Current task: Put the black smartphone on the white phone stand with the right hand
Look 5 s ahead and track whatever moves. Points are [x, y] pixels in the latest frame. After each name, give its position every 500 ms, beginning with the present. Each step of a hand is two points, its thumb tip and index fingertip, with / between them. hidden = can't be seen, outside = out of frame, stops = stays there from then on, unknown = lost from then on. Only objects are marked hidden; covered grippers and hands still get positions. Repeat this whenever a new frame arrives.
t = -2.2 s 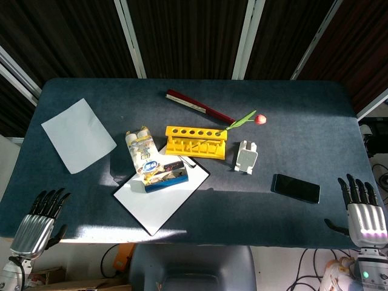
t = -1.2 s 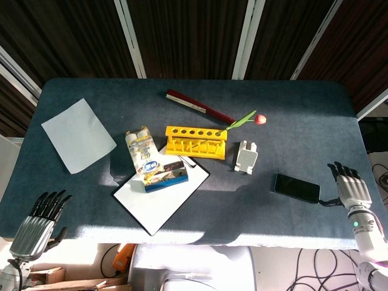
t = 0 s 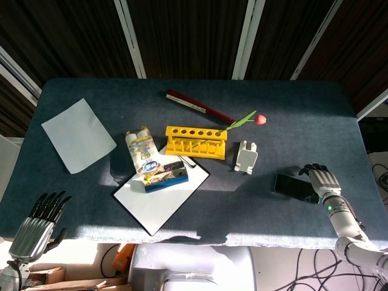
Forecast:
black smartphone: [296, 189] [296, 189] [296, 189] [296, 189] [296, 189] [296, 188] [296, 188] [294, 189] [294, 184] [295, 159] [265, 148]
right robot hand: [304, 199]/[299, 174] [297, 199]/[296, 175] [294, 199]/[294, 175] [293, 199]/[294, 176] [293, 199]/[295, 177] [293, 200]/[295, 178] [293, 200]/[296, 178] [292, 201]/[294, 178] [291, 196]/[293, 173] [292, 172]/[285, 149] [274, 157]/[272, 144]

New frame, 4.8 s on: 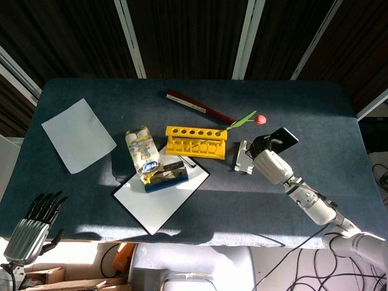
black smartphone: [274, 145] [252, 152] [256, 150] [258, 150] [254, 151] [253, 152] [254, 152] [255, 151] [255, 151] [252, 149] [250, 149]
right robot hand: [280, 155]/[282, 142] [264, 159]/[256, 147] [269, 157]/[260, 145] [270, 157]/[261, 145] [266, 158]/[257, 146] [264, 159]/[256, 148] [264, 160]/[256, 147] [266, 159]/[255, 145] [265, 159]/[254, 144] [263, 158]/[252, 141] [262, 158]/[250, 140]

